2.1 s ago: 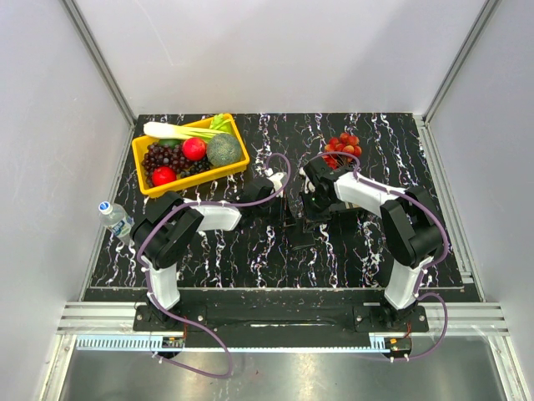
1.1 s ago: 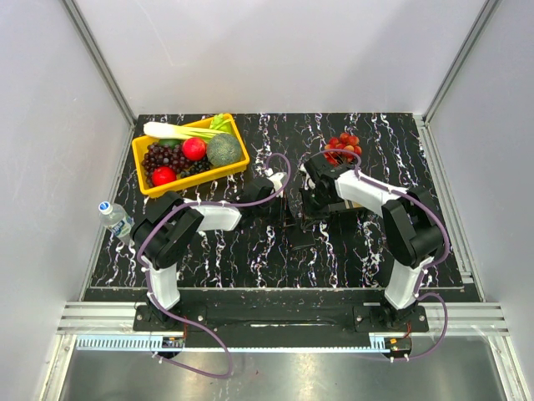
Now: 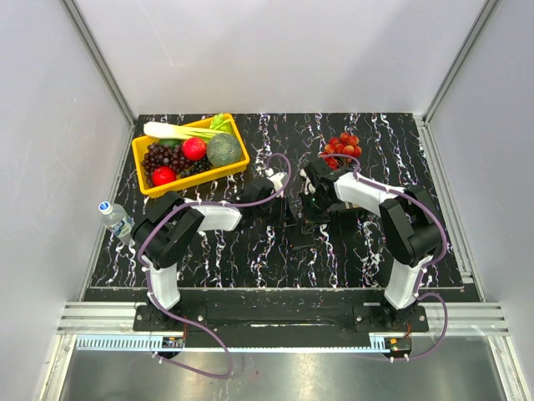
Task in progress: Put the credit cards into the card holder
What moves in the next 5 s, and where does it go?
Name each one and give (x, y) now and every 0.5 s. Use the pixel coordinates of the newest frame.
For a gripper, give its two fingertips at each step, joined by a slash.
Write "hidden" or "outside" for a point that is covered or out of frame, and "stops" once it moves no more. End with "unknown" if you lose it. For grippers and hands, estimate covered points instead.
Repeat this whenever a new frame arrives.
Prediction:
left gripper: (295, 223)/(285, 226) (296, 223)/(285, 226) (296, 223)/(285, 226) (297, 225)/(285, 227) (300, 226)/(287, 228) stops
right gripper: (302, 231)/(308, 231) (301, 232)/(307, 232) (297, 227)/(306, 231) (303, 226)/(310, 231) (312, 225)/(314, 229) (313, 221)/(315, 226) (312, 222)/(315, 226) (311, 224)/(314, 227) (309, 224)/(313, 228) stops

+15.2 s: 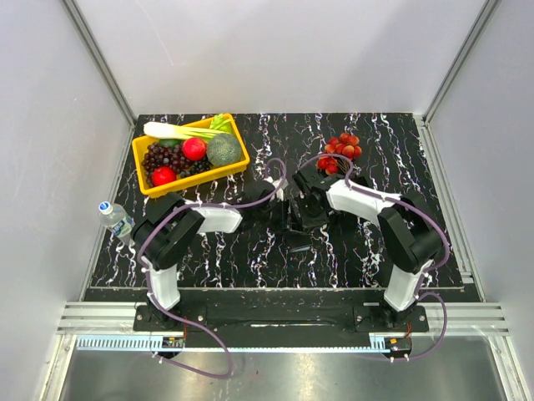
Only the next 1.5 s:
left gripper: (291, 231)/(284, 231) (293, 208)/(274, 214) (258, 197)/(247, 206) (238, 191)/(233, 203)
right gripper: (295, 224)/(303, 229) (310, 213)/(319, 221) (367, 186)/(375, 199) (384, 208)/(392, 219)

